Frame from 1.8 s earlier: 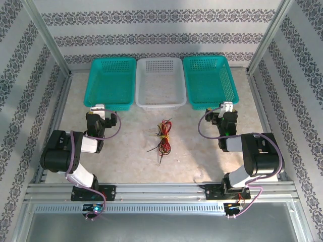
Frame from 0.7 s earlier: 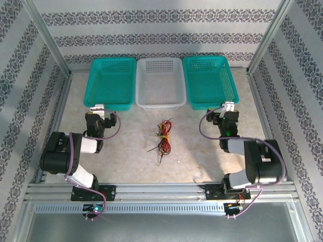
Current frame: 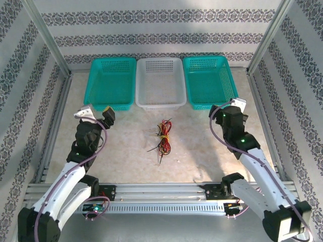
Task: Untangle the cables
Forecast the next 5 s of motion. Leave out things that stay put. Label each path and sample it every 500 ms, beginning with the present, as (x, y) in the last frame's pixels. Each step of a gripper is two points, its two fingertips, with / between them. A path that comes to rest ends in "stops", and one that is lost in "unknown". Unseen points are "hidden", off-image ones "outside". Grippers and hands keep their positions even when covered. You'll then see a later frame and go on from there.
bundle of red, black and yellow cables: (164, 138) (164, 138) (164, 138) (164, 138) (164, 138) (167, 133) (169, 123) (161, 113) (155, 115) (153, 114) (150, 114)
yellow cable: (164, 136) (164, 136) (164, 136) (164, 136) (164, 136) (166, 131) (168, 121) (160, 111) (154, 113) (152, 112) (149, 113)
black cable: (164, 141) (164, 141) (164, 141) (164, 141) (164, 141) (167, 135) (170, 126) (162, 116) (157, 118) (155, 117) (153, 118)
robot's left gripper: (93, 112)/(108, 108) (115, 114)/(127, 112) (115, 115)/(125, 110) (119, 118)/(130, 114) (118, 118)/(129, 115) (118, 114)/(130, 111) (123, 113)/(139, 111) (140, 107)/(152, 105) (150, 102)/(154, 101) (136, 98)/(138, 96) (142, 104)/(144, 102)
robot's right gripper: (217, 107)/(237, 113) (199, 127)/(219, 132) (160, 144)/(176, 140) (156, 141)/(171, 139) (159, 141)/(171, 140) (166, 142)/(171, 141) (172, 124)/(174, 124) (165, 121)/(166, 121) (160, 122)/(162, 121) (159, 119)/(160, 118) (155, 121)/(156, 120)

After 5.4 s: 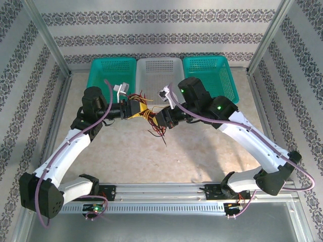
bundle of red, black and yellow cables: (148, 114) (148, 113) (149, 113) (149, 112) (150, 113) (152, 108) (147, 90) (138, 83) (145, 94) (147, 95) (145, 88)
yellow cable: (147, 113) (147, 112) (148, 112) (149, 112) (150, 113) (152, 108) (149, 93) (145, 91) (152, 92) (153, 92) (150, 90)
black cable: (151, 117) (151, 117) (151, 117) (152, 116) (152, 117) (155, 112) (151, 93) (143, 86) (149, 98) (151, 99) (149, 92)
robot's left gripper: (146, 109)/(147, 108) (146, 108)/(147, 107) (147, 106)/(147, 106) (147, 107)/(148, 107) (147, 108)/(148, 108) (150, 104)/(151, 104) (144, 82)/(144, 82) (132, 76)/(133, 76) (141, 89)/(142, 89) (147, 96)/(147, 96) (142, 81)/(142, 81)
robot's right gripper: (154, 120)/(155, 120) (160, 116)/(174, 110) (165, 106)/(174, 105) (165, 110)/(169, 110) (166, 110)/(167, 110) (169, 95)/(169, 95) (159, 102)/(159, 102) (161, 113)/(161, 113) (174, 82)/(174, 82) (182, 65)/(182, 65) (165, 100)/(165, 100)

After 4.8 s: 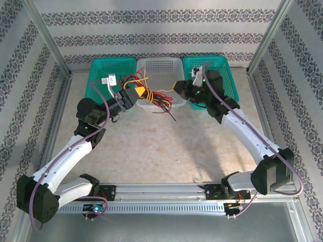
bundle of red, black and yellow cables: (147, 93) (141, 80) (133, 85) (132, 91) (125, 98) (119, 104) (135, 118) (151, 132) (158, 137) stops
yellow cable: (153, 92) (146, 88) (149, 94) (158, 89) (177, 81) (195, 72) (193, 76) (191, 80) (184, 80) (182, 90) (178, 90)
black cable: (152, 97) (146, 83) (138, 89) (138, 94) (131, 101) (124, 108) (139, 120) (154, 132) (159, 137) stops
robot's left gripper: (144, 88)/(144, 88) (137, 75)/(138, 75) (128, 81)/(129, 81) (128, 87)/(129, 87) (114, 93)/(115, 93) (113, 101)/(114, 101) (144, 125)/(144, 125) (140, 129)/(152, 125) (114, 113)/(131, 111) (140, 99)/(148, 99) (143, 97)/(146, 97)
robot's right gripper: (173, 86)/(173, 86) (163, 113)/(164, 113) (185, 105)/(186, 105) (207, 77)/(207, 77) (237, 67)/(237, 67) (253, 66)/(253, 66) (246, 77)/(246, 77) (245, 77)/(245, 77) (238, 78)/(238, 78) (227, 82)/(227, 82) (223, 84)/(223, 84)

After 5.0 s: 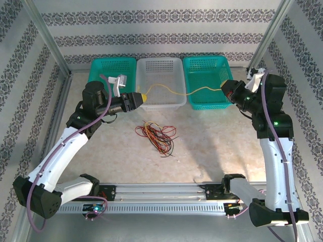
yellow cable: (178, 90) (175, 90) (168, 92) (158, 83) (156, 68) (154, 72) (153, 70) (145, 70) (92, 68) (98, 79) (101, 80)
robot's left gripper: (143, 97)/(146, 97) (139, 94)/(140, 94) (130, 96)/(137, 94) (110, 106)/(118, 101) (126, 95)/(136, 87) (165, 84)/(173, 78) (164, 74)/(166, 72) (154, 72)/(154, 72) (99, 72)/(99, 72) (109, 86)/(110, 86) (104, 83)/(114, 82)
robot's right gripper: (223, 84)/(223, 84) (220, 87)/(220, 87) (218, 84)/(218, 84) (200, 71)/(201, 71) (208, 60)/(208, 60) (203, 67)/(203, 67) (200, 71)/(200, 71) (196, 74)/(200, 79) (209, 108)/(214, 113) (205, 112)/(210, 116) (201, 110)/(207, 113)

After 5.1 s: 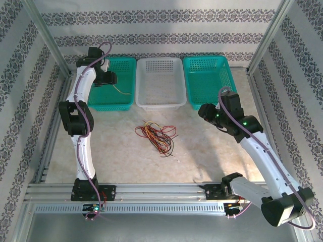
yellow cable: (101, 80) (100, 79) (104, 79) (109, 78) (108, 70) (114, 73) (112, 82) stops
robot's left gripper: (104, 84)/(113, 83) (95, 80)/(106, 77) (114, 93)/(122, 88) (117, 86)/(117, 86) (109, 73)/(109, 73) (114, 79)/(114, 79) (107, 90)/(119, 89) (103, 80)/(114, 77) (135, 130)/(141, 128) (142, 127)/(148, 124) (148, 135)/(154, 133)
robot's right gripper: (201, 110)/(207, 114) (203, 113)/(210, 117) (205, 120)/(211, 124) (205, 122)/(212, 125) (205, 122)/(211, 125) (207, 124)/(213, 127) (205, 124)/(212, 127) (188, 124)/(195, 126) (177, 130)/(185, 131) (178, 138)/(186, 139) (175, 138)/(184, 137)

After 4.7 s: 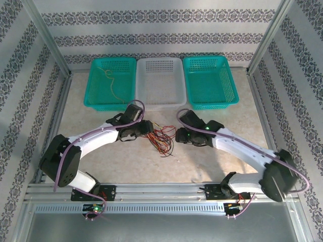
black cable: (159, 137) (159, 137) (159, 137) (162, 133) (166, 128) (181, 109) (200, 84) (210, 71) (208, 79) (204, 92) (204, 92)
robot's left gripper: (145, 131)/(152, 129) (148, 137)/(154, 136) (144, 133)/(151, 132) (144, 129)/(152, 128) (152, 124)/(161, 123) (156, 123)/(163, 122) (154, 125)/(161, 124) (150, 120)/(158, 120) (147, 118)/(156, 119) (145, 125)/(151, 126) (146, 126)/(150, 126)
robot's right gripper: (179, 137)/(188, 138) (172, 136)/(179, 136) (174, 135)/(181, 137) (173, 132)/(174, 132) (182, 99)/(182, 99) (205, 70)/(205, 70) (231, 39)/(231, 39) (242, 24)/(242, 25) (228, 47)/(234, 53) (192, 107)/(199, 109) (180, 130)/(188, 132)

